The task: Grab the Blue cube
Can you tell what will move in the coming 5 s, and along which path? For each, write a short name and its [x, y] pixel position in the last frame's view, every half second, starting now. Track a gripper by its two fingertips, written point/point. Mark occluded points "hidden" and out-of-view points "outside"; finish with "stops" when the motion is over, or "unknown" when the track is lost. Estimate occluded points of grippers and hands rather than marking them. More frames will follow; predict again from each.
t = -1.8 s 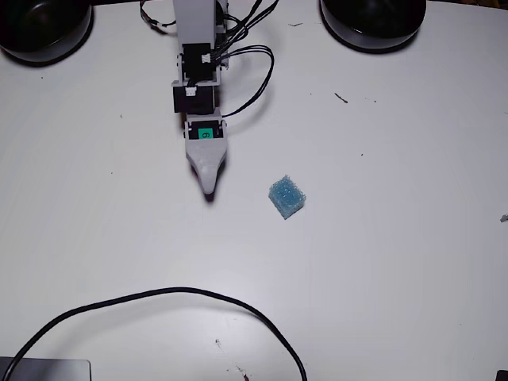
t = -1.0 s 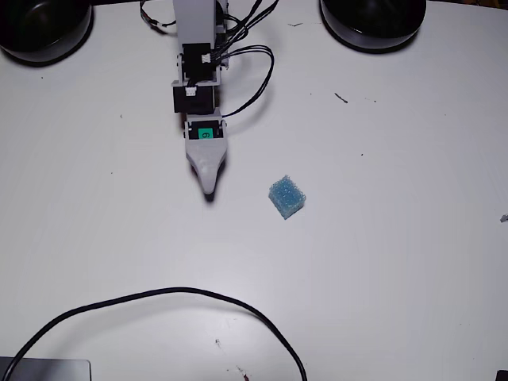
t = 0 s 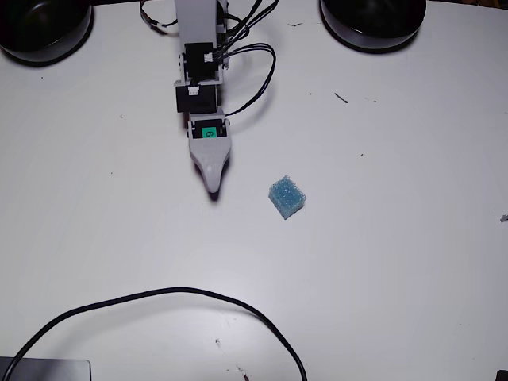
blue sponge cube: [287, 197] [287, 197] [287, 197] [287, 197] [287, 197] [287, 197] [285, 197] [281, 200] [311, 178] [352, 131] [382, 78]
gripper: [213, 189]/[214, 190] [216, 178]/[235, 184] [238, 174]/[280, 166] [266, 176]/[313, 152] [269, 187]/[314, 162] [267, 200]/[308, 177] [263, 211]/[302, 190] [264, 207]/[295, 192] [298, 182]/[321, 167] [342, 136]/[358, 118] [377, 84]/[386, 66]

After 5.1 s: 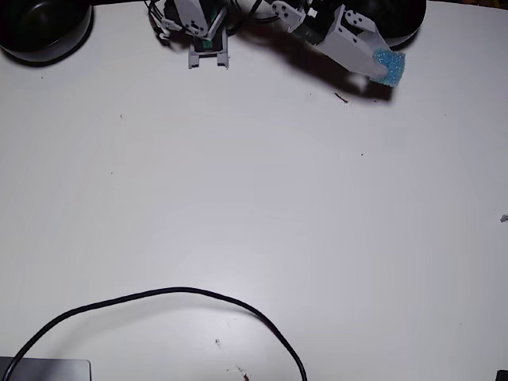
blue sponge cube: [387, 67] [398, 6] hidden hidden hidden [352, 6] stops
gripper: [384, 73]/[391, 56] [398, 12]/[399, 0] outside outside [388, 34]/[399, 21] [370, 102]/[405, 72] [322, 165]/[366, 144] [260, 187]/[284, 188] [220, 200]/[221, 202] [210, 204]/[210, 206] [210, 204]/[210, 206]

